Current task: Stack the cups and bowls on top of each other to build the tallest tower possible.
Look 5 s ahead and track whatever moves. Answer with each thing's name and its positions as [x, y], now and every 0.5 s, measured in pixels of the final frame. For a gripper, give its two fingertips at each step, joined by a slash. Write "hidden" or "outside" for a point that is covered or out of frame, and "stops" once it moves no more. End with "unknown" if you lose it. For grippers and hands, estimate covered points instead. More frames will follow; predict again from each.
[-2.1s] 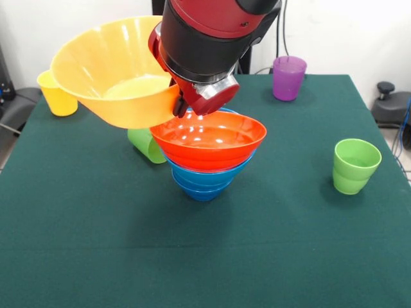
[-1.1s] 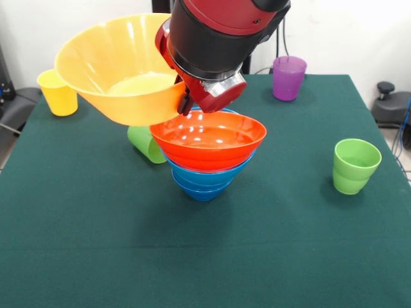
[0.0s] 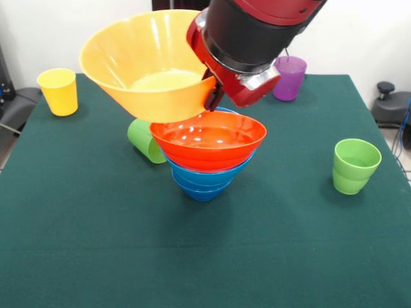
large yellow bowl: [153, 67] [162, 66] [156, 61] [159, 57] [162, 56] [166, 56] [169, 60] [168, 67] [167, 74] [170, 76] [172, 77]
gripper: [205, 106]/[205, 106] [214, 105]/[214, 105] [207, 101]/[207, 101] [207, 97]/[207, 97] [211, 96]/[211, 96] [215, 95]/[215, 95] [219, 99]/[219, 99] [217, 106]/[217, 106] [217, 112]/[217, 112] [218, 112]/[218, 112] [222, 113]/[222, 113]

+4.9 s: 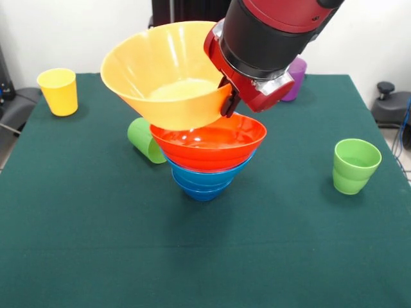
large yellow bowl: [172, 76] [172, 81] [170, 86] [172, 86] [174, 85] [176, 86] [178, 95] [182, 98] [184, 94] [188, 93] [193, 99]
gripper: [220, 113]/[220, 113] [221, 115]/[221, 115] [218, 121]/[218, 121] [218, 122]/[218, 122] [218, 121]/[218, 121] [220, 121]/[220, 121] [222, 128]/[222, 128] [224, 132]/[224, 132] [225, 126]/[225, 126] [228, 125]/[228, 125] [228, 129]/[228, 129]

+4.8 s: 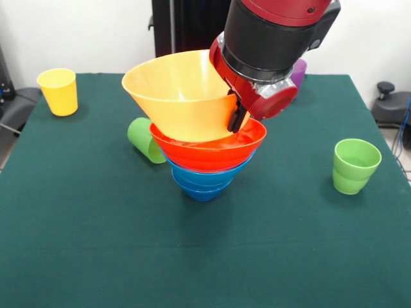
large yellow bowl: [192, 96] [196, 104] [206, 109] [205, 112] [204, 112] [204, 113] [200, 111] [197, 103] [194, 97] [194, 97] [187, 102]
gripper: [228, 129]/[228, 129] [230, 135]/[230, 135] [239, 139]/[239, 139] [242, 142]/[242, 142] [241, 143]/[241, 143] [239, 143]/[239, 143] [233, 141]/[233, 141] [227, 132]/[227, 132] [225, 126]/[225, 126] [224, 126]/[224, 126] [218, 134]/[218, 134]

